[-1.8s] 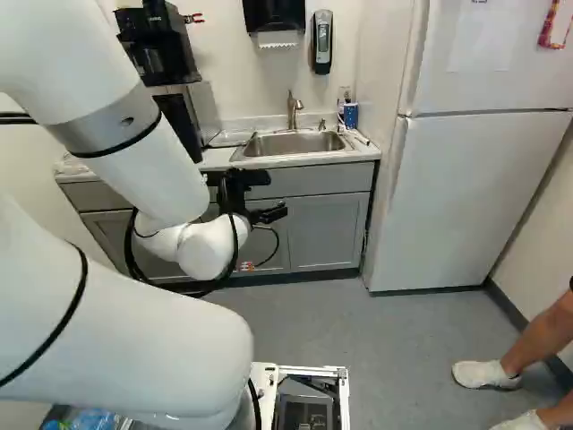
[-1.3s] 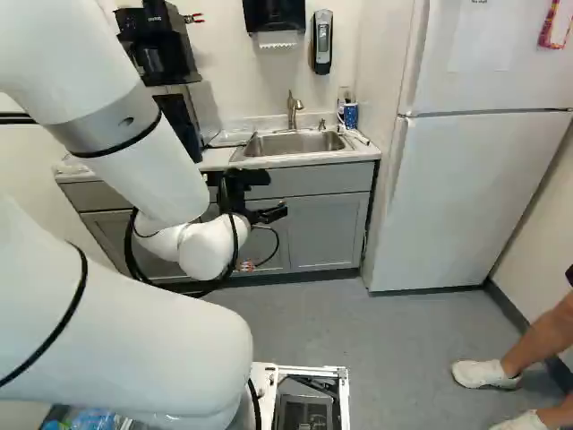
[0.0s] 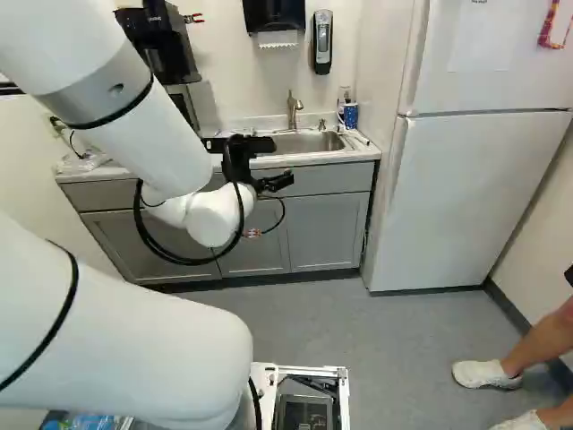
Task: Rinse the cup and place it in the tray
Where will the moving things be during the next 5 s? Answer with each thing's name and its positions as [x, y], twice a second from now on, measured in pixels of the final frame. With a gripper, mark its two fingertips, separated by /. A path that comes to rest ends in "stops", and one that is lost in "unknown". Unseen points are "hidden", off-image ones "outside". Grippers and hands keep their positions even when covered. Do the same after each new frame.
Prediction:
black gripper with orange tips: [244, 176]/[289, 173] [245, 166]/[290, 162] [245, 155]/[290, 150] [245, 144]/[290, 141] [245, 135]/[290, 131] [245, 126]/[290, 122] [245, 116]/[290, 113] [245, 106]/[289, 103] [244, 95]/[289, 92] [244, 85]/[289, 82] [244, 75]/[289, 73]

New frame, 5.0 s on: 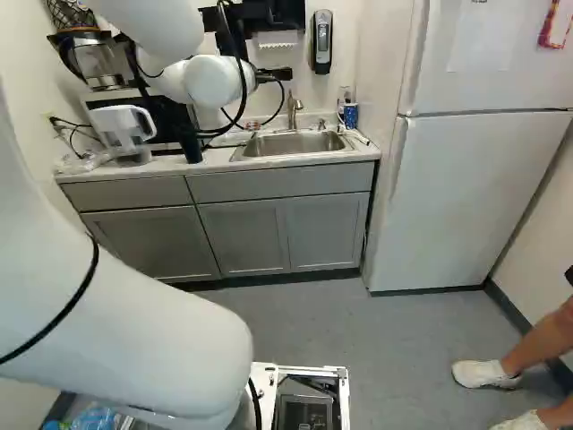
dark navy cup: [189, 144] [189, 144] [189, 144] [182, 145] [172, 148] [161, 150] [153, 153] [149, 156] [146, 159] [144, 162] [143, 164]
metal faucet handle: [290, 95] [290, 95] [290, 95] [287, 95] [281, 95] [275, 95] [274, 95] [279, 95] [285, 96] [291, 97] [298, 99]

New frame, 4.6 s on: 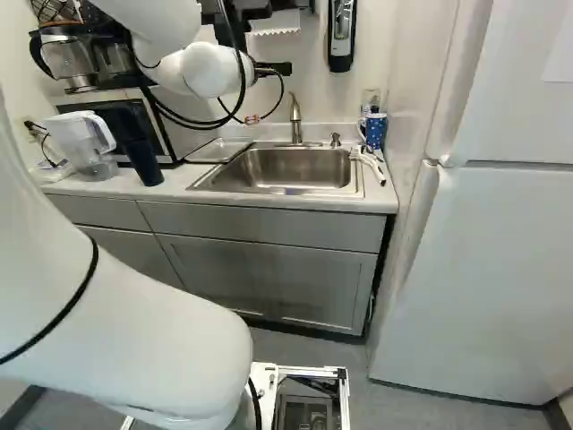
dark navy cup: [143, 163] [142, 165] [136, 168] [135, 169] [134, 170] [133, 170] hidden hidden hidden hidden hidden
black gripper with orange tips: [244, 71]/[289, 69] [244, 71]/[289, 69] [244, 71]/[289, 69] [246, 74]/[290, 72] [248, 77]/[290, 76] [250, 81]/[292, 81] [255, 89]/[295, 90] [261, 97]/[298, 99] [266, 98]/[301, 100] [268, 95]/[303, 98] [269, 95]/[306, 98]

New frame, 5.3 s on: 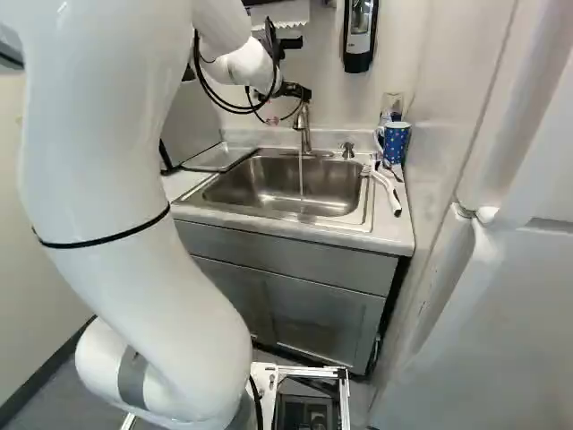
black gripper with orange tips: [271, 95]/[309, 98] [274, 104]/[315, 106] [277, 116]/[320, 117] [275, 139]/[321, 142] [272, 165]/[318, 164] [263, 171]/[310, 171] [247, 174]/[294, 171] [231, 174]/[277, 170] [216, 175]/[262, 169] [199, 175]/[246, 167] [184, 176]/[231, 167]

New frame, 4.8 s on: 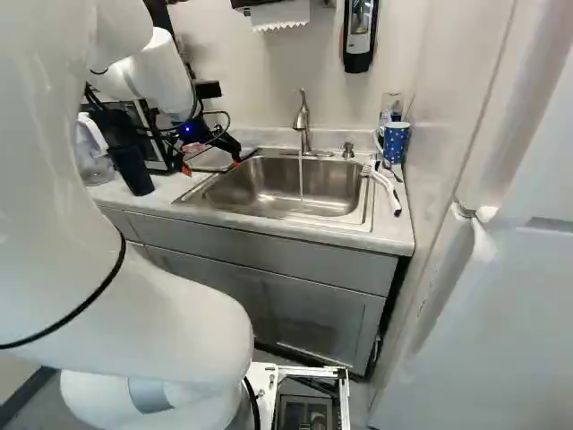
black gripper with orange tips: [190, 176]/[237, 167] [174, 177]/[222, 167] [158, 178]/[206, 167] [140, 182]/[188, 168] [124, 185]/[172, 171] [119, 186]/[168, 173] [116, 182]/[164, 171] [113, 178]/[161, 168] [110, 175]/[158, 165] stops

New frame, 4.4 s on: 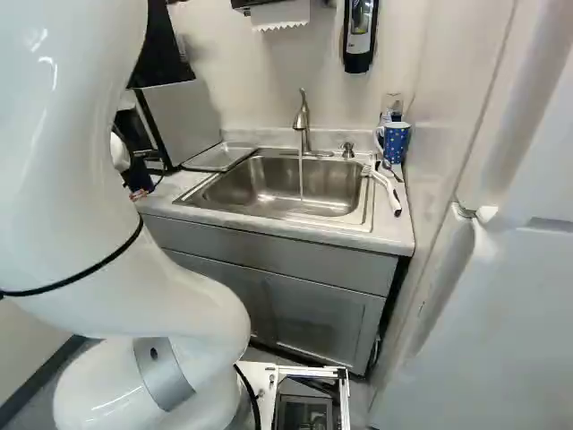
dark navy cup: [133, 170] [133, 170] [133, 170] [133, 170] [133, 170] [134, 169] [142, 165] [155, 158] [167, 151] [180, 147] [194, 146]
black gripper with orange tips: [108, 172]/[156, 163] [111, 172]/[158, 163] [113, 171]/[160, 164] [115, 171]/[161, 164] [115, 172]/[160, 166] [118, 170]/[157, 165] [125, 165]/[163, 161] [136, 158]/[174, 154] [147, 151]/[186, 147] [161, 146]/[199, 143] [174, 145]/[212, 142]

